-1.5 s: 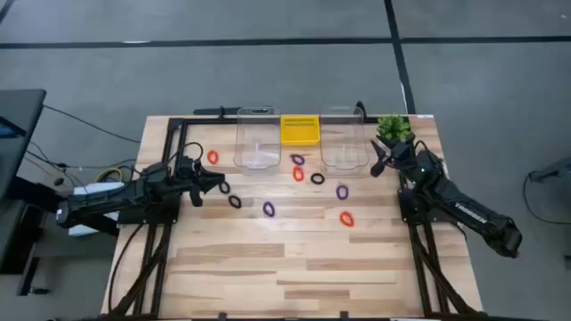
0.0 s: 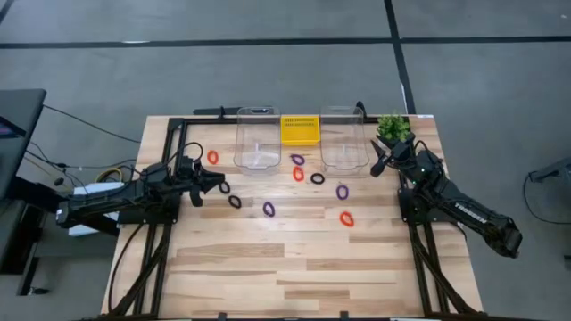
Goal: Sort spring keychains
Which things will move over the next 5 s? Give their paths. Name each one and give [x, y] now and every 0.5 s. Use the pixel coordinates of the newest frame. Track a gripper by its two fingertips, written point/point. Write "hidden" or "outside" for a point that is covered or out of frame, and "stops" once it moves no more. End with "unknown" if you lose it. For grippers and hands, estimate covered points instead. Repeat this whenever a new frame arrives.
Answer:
robot's left gripper: [225, 176]/[225, 178] [225, 176]/[225, 178] [225, 176]/[225, 178] [225, 176]/[225, 178] [224, 174]/[225, 176] [223, 168]/[223, 169] [212, 163]/[211, 164] [243, 164]/[243, 167] [249, 172]/[249, 175] stops
robot's right gripper: [370, 140]/[375, 136] [370, 140]/[375, 136] [370, 140]/[375, 136] [370, 140]/[375, 136] [371, 139]/[376, 135] [373, 138]/[378, 134] [369, 139]/[372, 137] [372, 142]/[372, 138] [356, 173]/[355, 168] [353, 200]/[351, 195] [357, 214]/[356, 209]

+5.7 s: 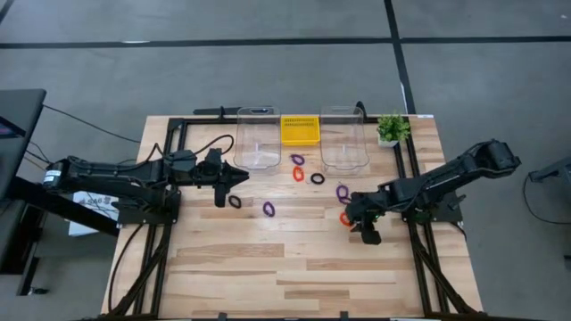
orange spring keychain: [347, 218] [345, 218] [345, 218] [345, 218] [345, 217] [344, 215] [343, 196] [340, 169] [338, 145] [338, 139] [336, 144]
robot's right gripper: [351, 231]/[349, 226] [345, 229]/[344, 223] [344, 225]/[343, 219] [345, 225]/[345, 220] [345, 222]/[345, 222] [347, 222]/[347, 221] [342, 214]/[342, 214] [340, 177]/[340, 177] [336, 150]/[336, 149] [336, 142]/[337, 141] [335, 147]/[336, 146]

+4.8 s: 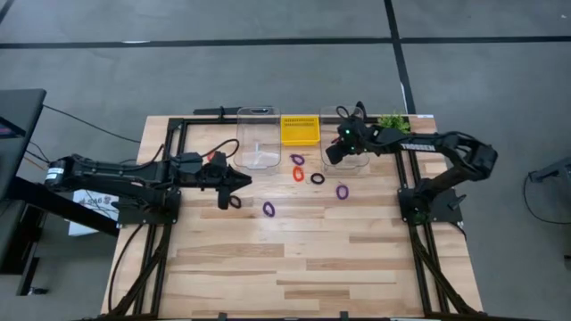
robot's left gripper: [251, 179]/[252, 181] [252, 178]/[252, 181] [252, 178]/[252, 180] [251, 178]/[252, 181] [251, 182]/[251, 185] [236, 187]/[236, 190] [223, 201]/[222, 204] [220, 209]/[219, 211] stops
robot's right gripper: [336, 147]/[337, 146] [335, 147]/[338, 145] [332, 138]/[337, 136] [324, 134]/[326, 128] [313, 172]/[313, 166] [303, 192]/[302, 186] [292, 193]/[291, 187] [299, 185]/[300, 180] [298, 180]/[299, 175] [297, 179]/[297, 174] [299, 185]/[299, 180]

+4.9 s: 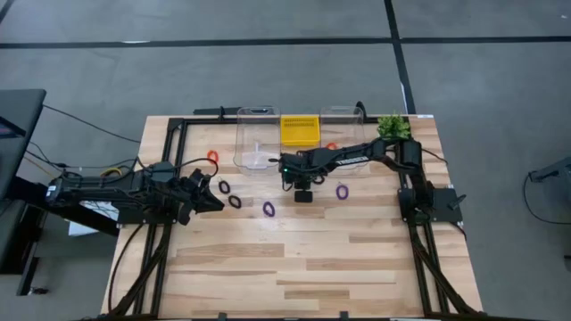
robot's left gripper: [224, 206]/[223, 209] [224, 207]/[223, 209] [230, 202]/[230, 204] [235, 207]/[235, 208] [238, 210]/[238, 211] [243, 210]/[243, 211] [241, 221]/[241, 223] [239, 227]/[239, 229] [239, 227]/[239, 229] [239, 202]/[239, 203] [214, 162]/[214, 162]
robot's right gripper: [298, 184]/[298, 180] [299, 188]/[299, 187] [299, 195]/[299, 194] [308, 187]/[308, 186] [349, 145]/[349, 144] [345, 138]/[346, 138] [338, 151]/[338, 151] [337, 155]/[340, 150] [343, 154]/[346, 150] [346, 169]/[348, 166] [346, 190]/[348, 186]

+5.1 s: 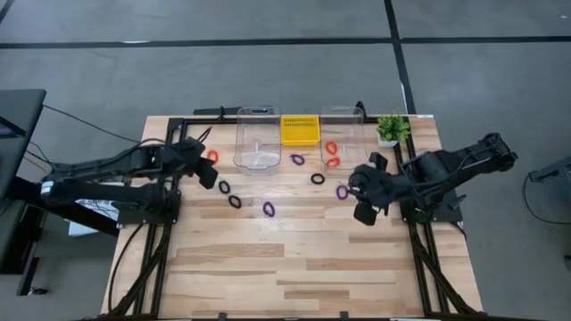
robot's left gripper: [213, 162]/[213, 162] [206, 156]/[212, 158] stops

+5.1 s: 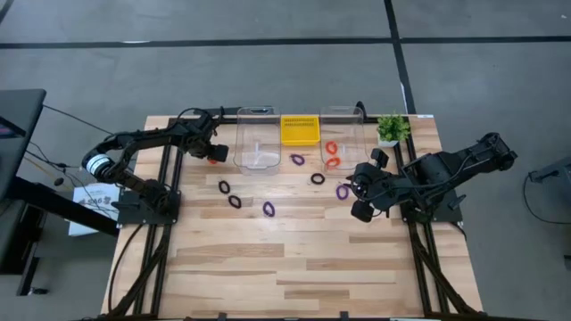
orange spring keychain: [212, 157] [213, 158] [211, 161] [208, 165] hidden [210, 143] [233, 155] [256, 167] [267, 170] stops
robot's left gripper: [207, 155]/[212, 156] [208, 155]/[213, 156] [208, 159]/[212, 160] [205, 164]/[206, 164] [207, 150]/[207, 150] [207, 141]/[208, 141] [229, 143]/[229, 143] [259, 166]/[259, 166] [267, 165]/[267, 165] stops
robot's right gripper: [344, 185]/[346, 180] [344, 185]/[346, 180] [343, 187]/[345, 182] [343, 187]/[345, 182] [340, 187]/[341, 182] [332, 187]/[334, 183] [303, 183]/[305, 178] [268, 177]/[270, 172] [268, 180]/[270, 175] [271, 177]/[276, 167] [270, 175]/[276, 164]

